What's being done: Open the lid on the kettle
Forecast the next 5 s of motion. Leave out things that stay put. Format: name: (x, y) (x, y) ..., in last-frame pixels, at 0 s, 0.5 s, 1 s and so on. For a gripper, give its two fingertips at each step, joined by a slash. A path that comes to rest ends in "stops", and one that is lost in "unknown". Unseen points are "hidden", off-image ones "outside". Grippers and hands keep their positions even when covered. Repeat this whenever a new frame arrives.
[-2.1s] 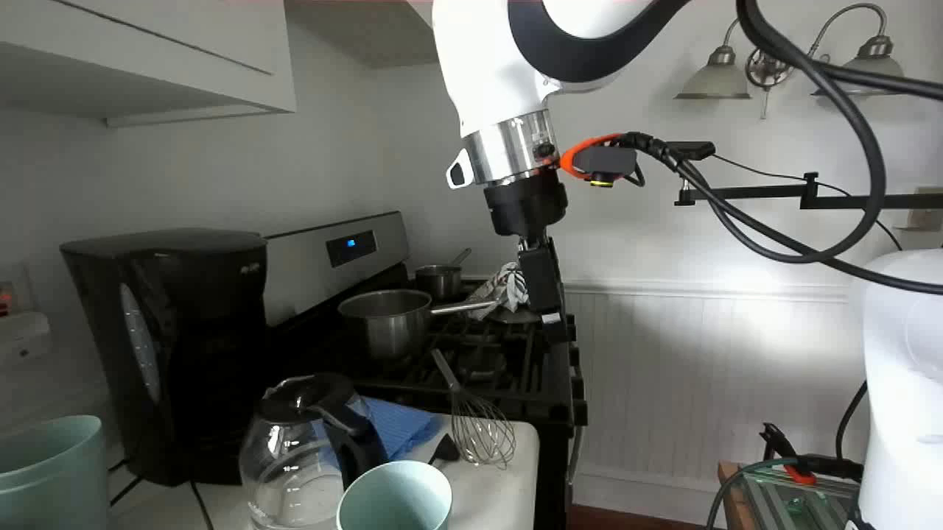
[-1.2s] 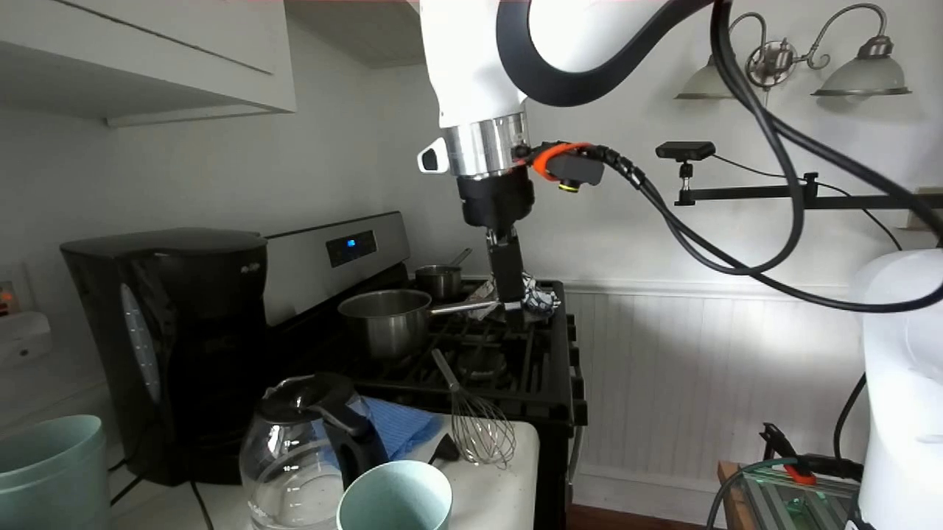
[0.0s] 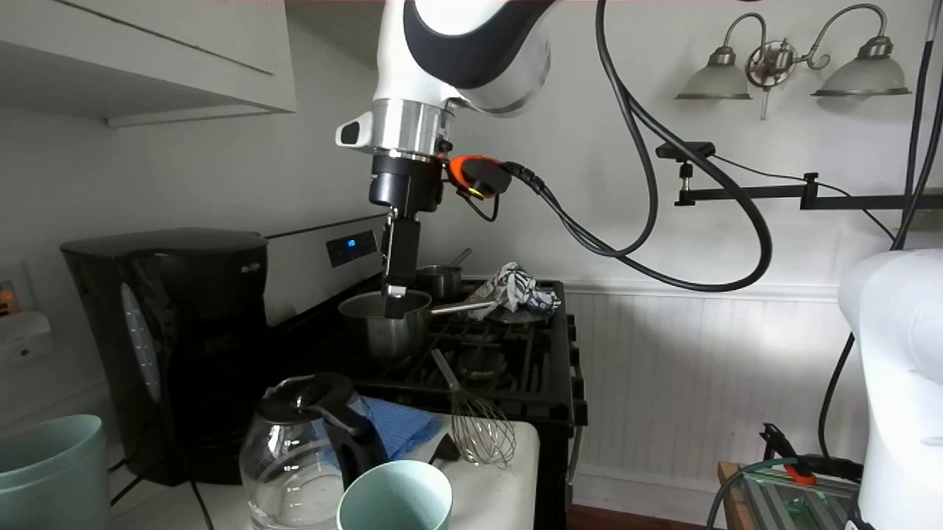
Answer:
gripper: (389, 297)/(392, 317) (345, 306)/(351, 320) (310, 329)/(320, 341) (294, 353)/(303, 363) (287, 374)/(296, 384) (287, 383)/(297, 390) (283, 383)/(294, 390) (281, 385)/(292, 392) (298, 395)/(313, 399) (299, 394)/(314, 397) (303, 383)/(318, 381)

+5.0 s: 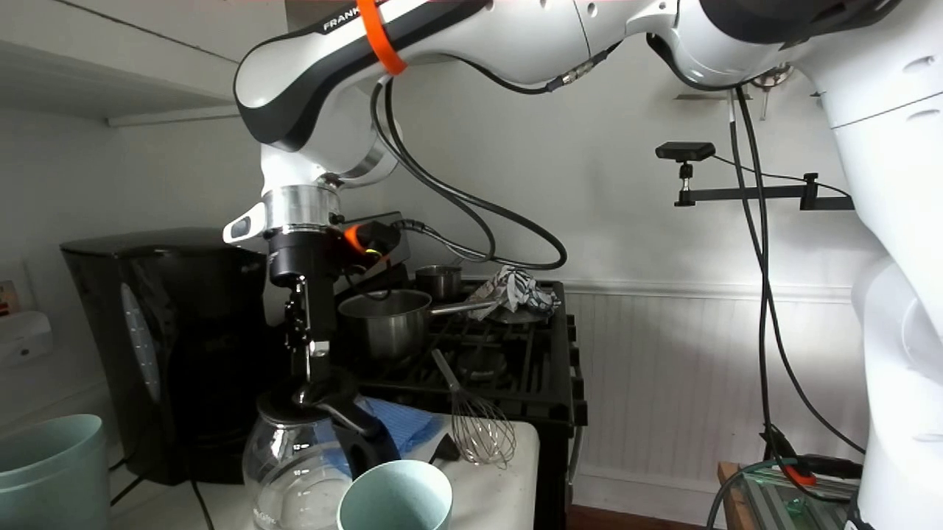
gripper: (303, 383)/(318, 381) (309, 378)/(324, 371) (315, 376)/(330, 364) (319, 354)/(335, 340) (306, 276)/(322, 259) (295, 289)/(309, 283) (286, 341)/(301, 343) (294, 360)/(311, 362) (298, 376)/(313, 382) (281, 382)/(290, 396) (284, 390)/(293, 404)

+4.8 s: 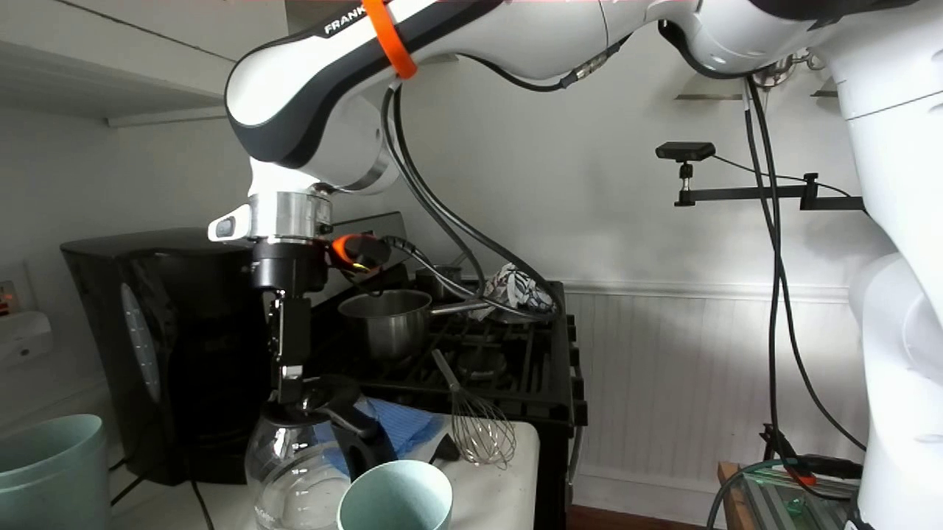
black kettle lid: (312, 397) (312, 397) (314, 397) (315, 394) (313, 386) (316, 376) (319, 369) (320, 365) (323, 361) (332, 357) (348, 355)
gripper: (281, 387)/(290, 401) (289, 393)/(298, 406) (307, 395)/(315, 404) (316, 389)/(323, 393) (310, 384)/(315, 380) (321, 377)/(325, 368) (325, 355)/(323, 344) (337, 352)/(336, 336) (339, 348)/(342, 329) (337, 344)/(353, 319) (350, 342)/(372, 309)

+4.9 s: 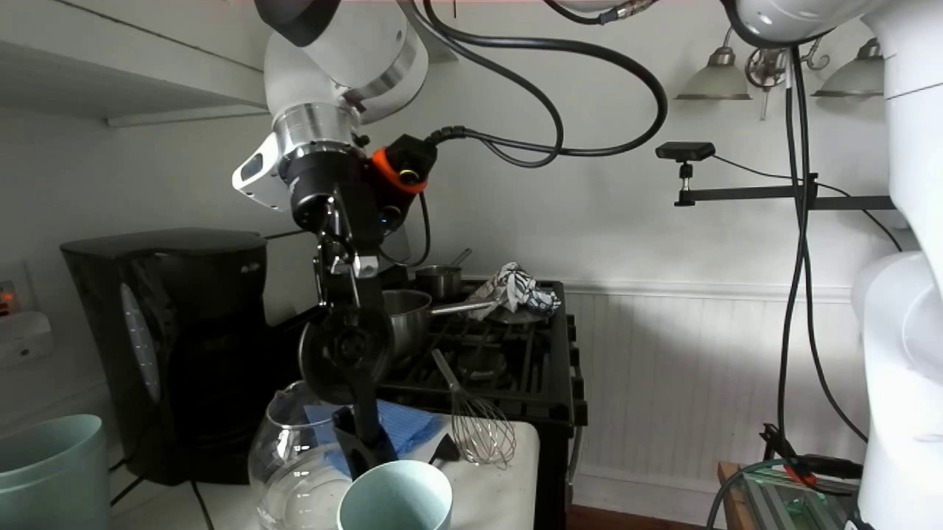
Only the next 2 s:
black kettle lid: (346, 355) (359, 360) (373, 370) stops
gripper: (348, 341)/(370, 310) (356, 345)/(383, 308) (359, 344)/(388, 306) (333, 299)/(351, 278) (344, 226)/(339, 216)

